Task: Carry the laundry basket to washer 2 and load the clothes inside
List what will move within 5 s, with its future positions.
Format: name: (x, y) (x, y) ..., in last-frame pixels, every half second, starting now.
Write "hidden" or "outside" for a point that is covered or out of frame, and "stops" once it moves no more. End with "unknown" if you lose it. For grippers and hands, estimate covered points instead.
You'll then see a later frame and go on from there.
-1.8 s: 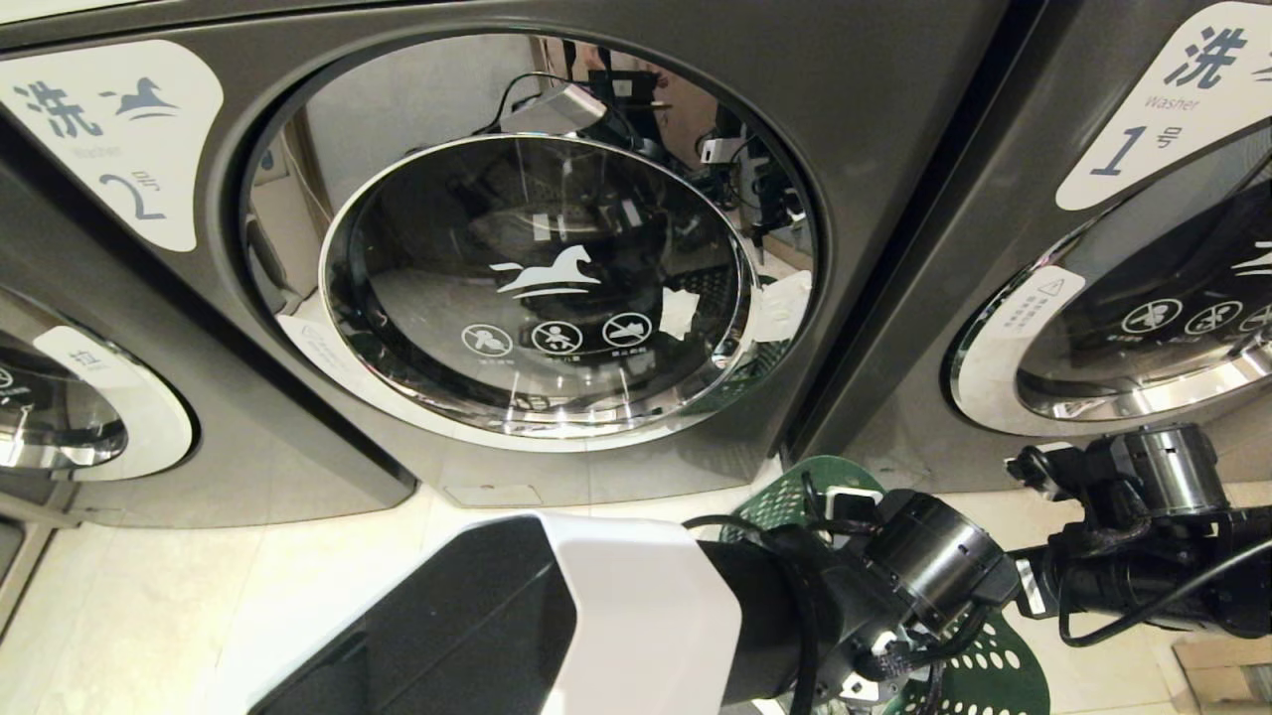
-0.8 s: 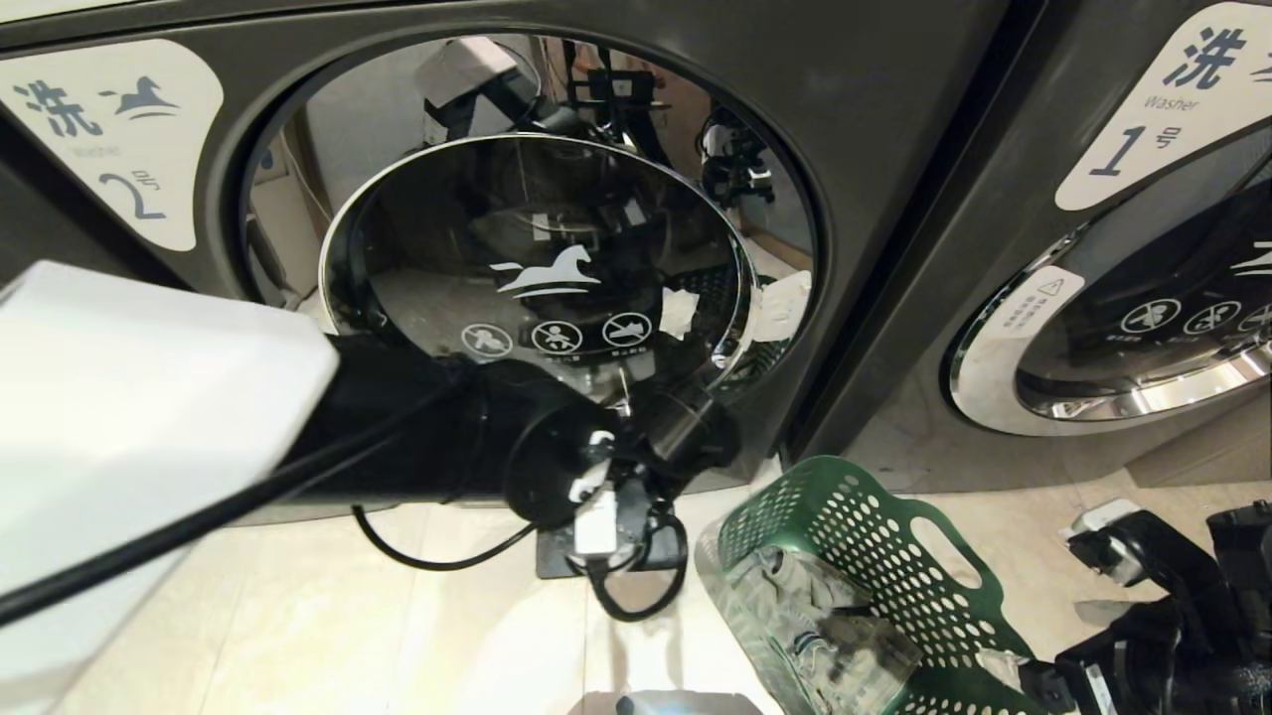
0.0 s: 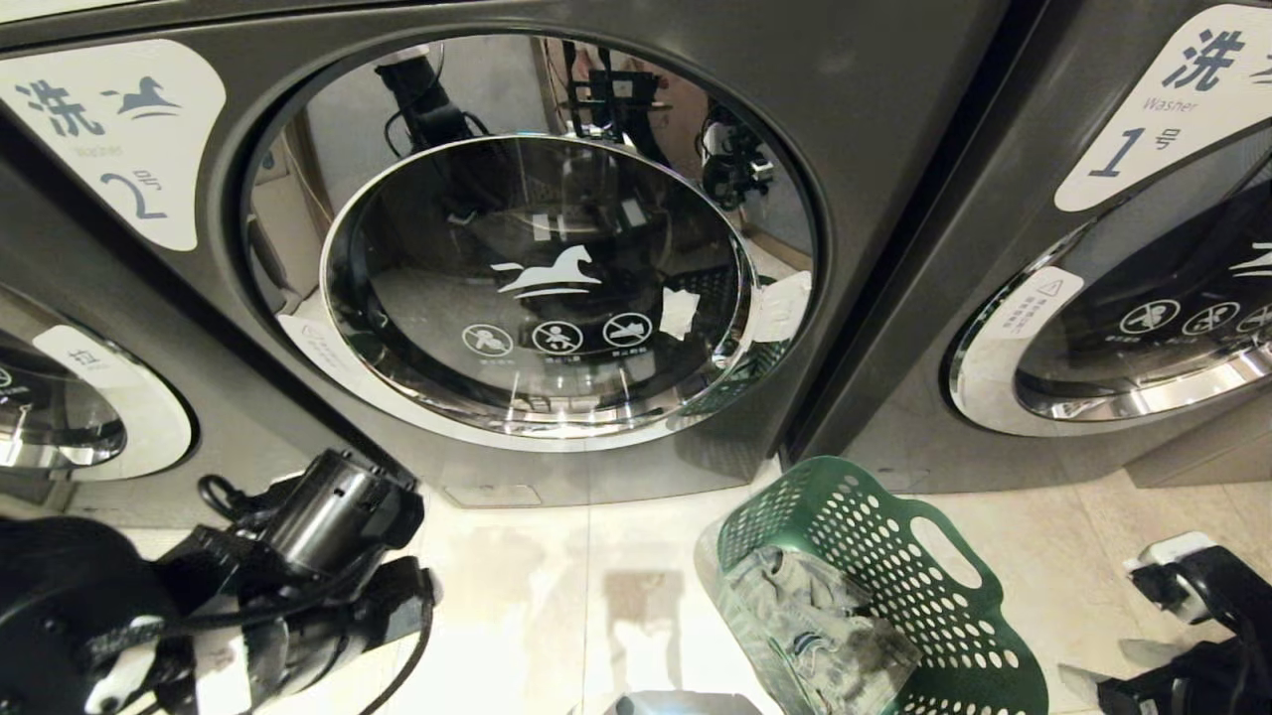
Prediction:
round washer door with chrome rim: (533, 242) (533, 242) (533, 242) (533, 242) (533, 242) (533, 242) (533, 242) (533, 242) (533, 242) (534, 245) (550, 290)
robot's left gripper: (365, 607) (208, 654) outside outside outside outside outside outside stops
robot's right gripper: (1134, 669) outside outside outside stops

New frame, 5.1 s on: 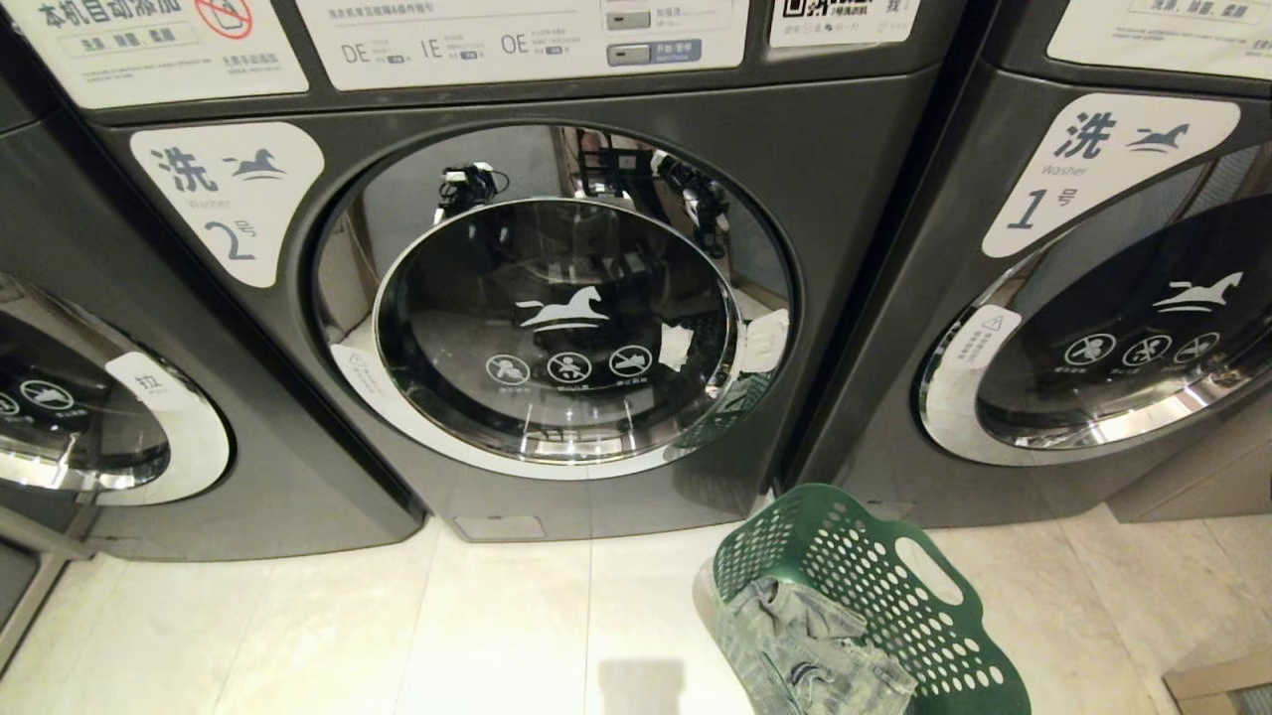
round washer door with chrome rim: (554, 302) (569, 344) (574, 377) (581, 363) (587, 349) (591, 338) (569, 338) (510, 338) (450, 340) (394, 340) (354, 340)

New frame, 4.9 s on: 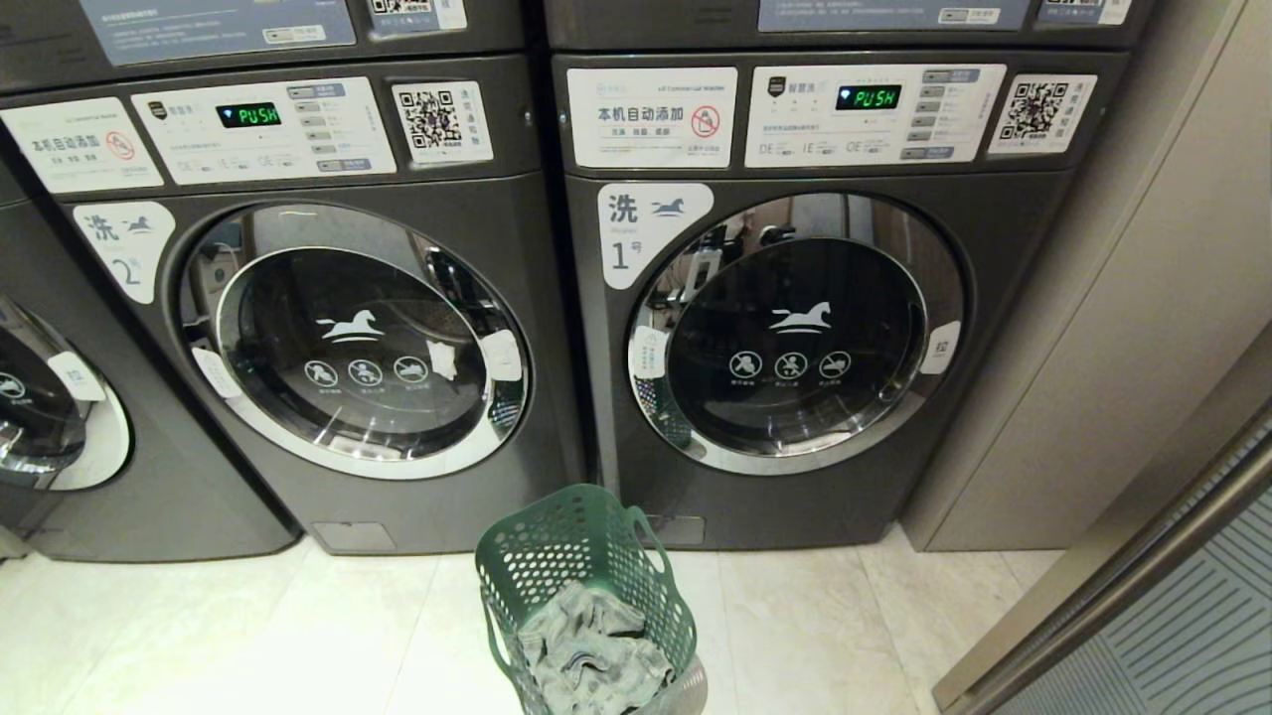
round washer door with chrome rim: (354, 340) (352, 337) (324, 302) (289, 262) (270, 240) stops

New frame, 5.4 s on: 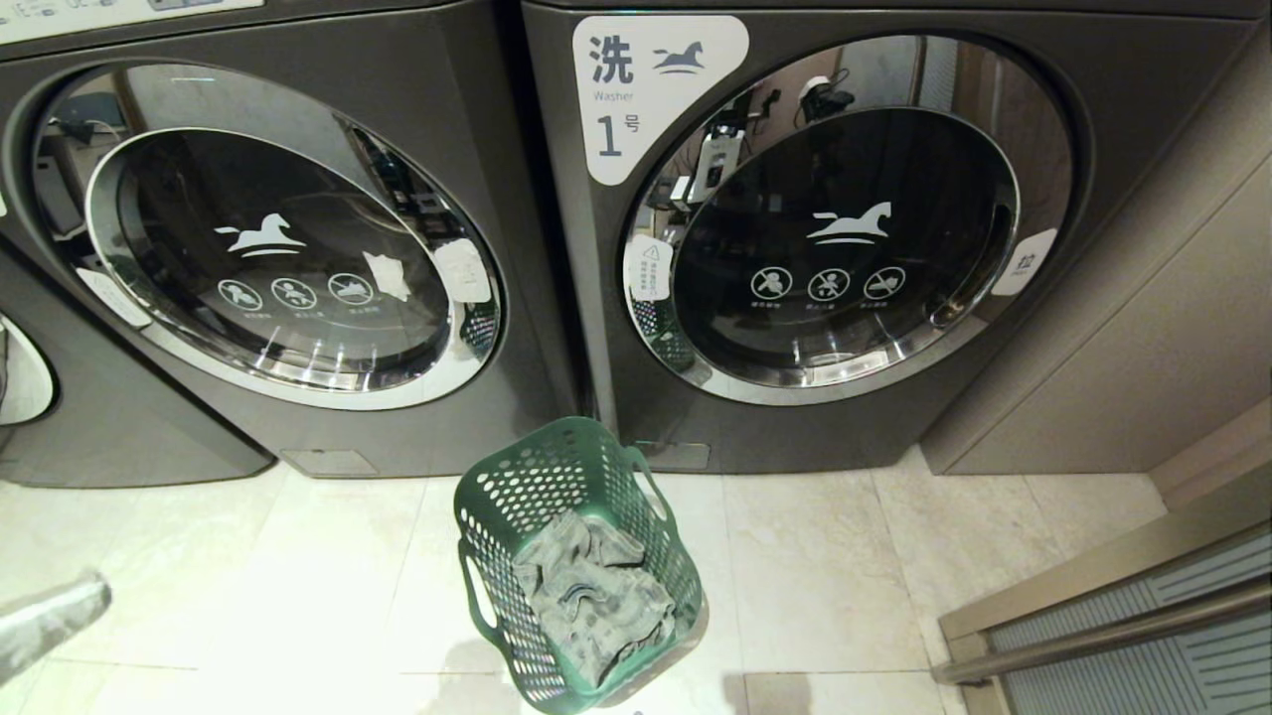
robot's left gripper: (63, 603) (147, 586) (275, 441) (310, 397) (353, 353) (401, 370) (403, 330) (416, 309) (404, 301) (419, 292) (435, 300)

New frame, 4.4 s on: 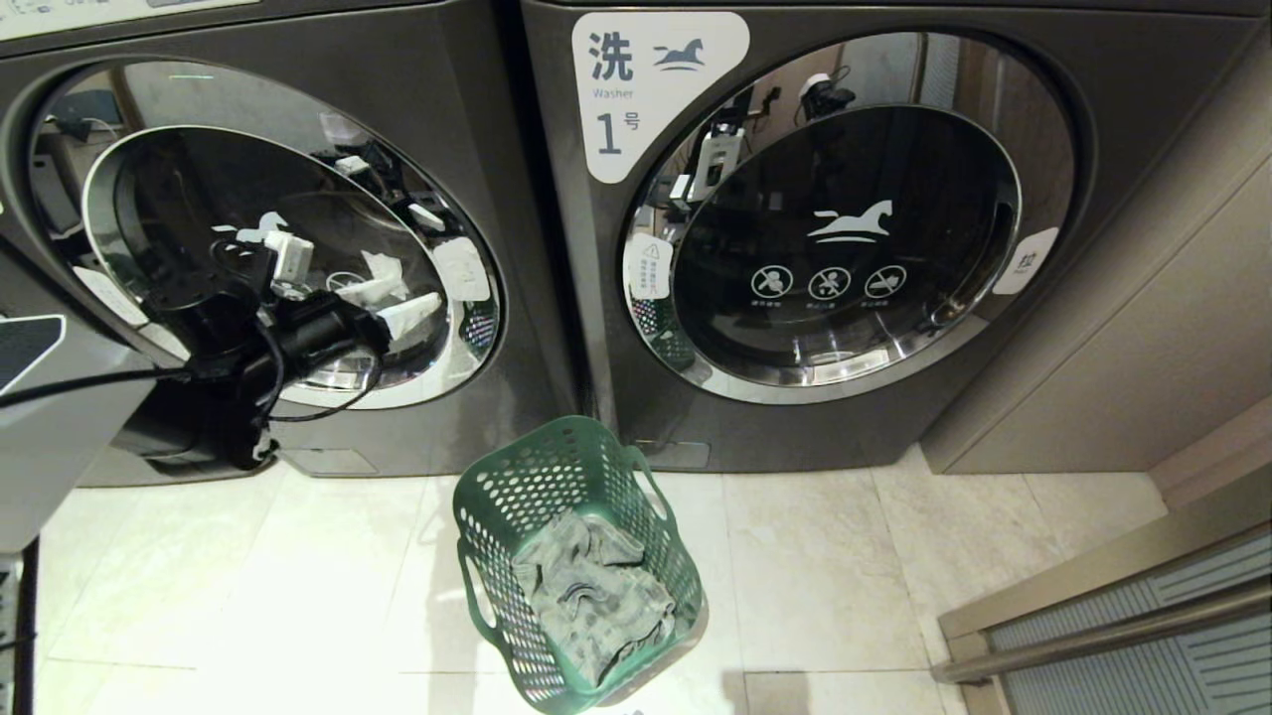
robot's left gripper: (414, 292) (434, 298) (435, 299) (445, 294) (466, 289) (472, 289) (479, 283) (486, 282) (501, 284) (515, 286) (525, 299)

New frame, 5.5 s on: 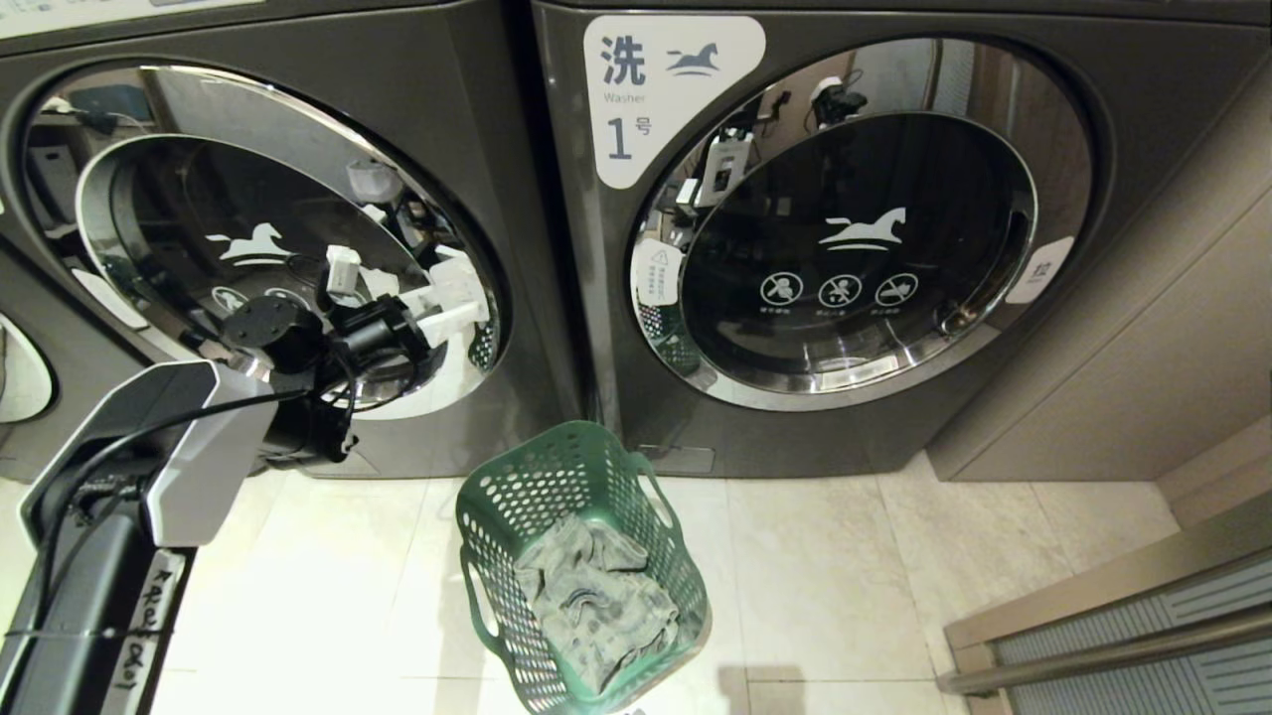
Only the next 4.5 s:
round washer door with chrome rim: (260, 242) (256, 249) (247, 258) (227, 278) (207, 299) (186, 323) (136, 402) (87, 481) (70, 497) (57, 506)
robot's left gripper: (520, 302) (505, 324) (415, 327) (391, 328) (243, 278) outside outside outside outside outside

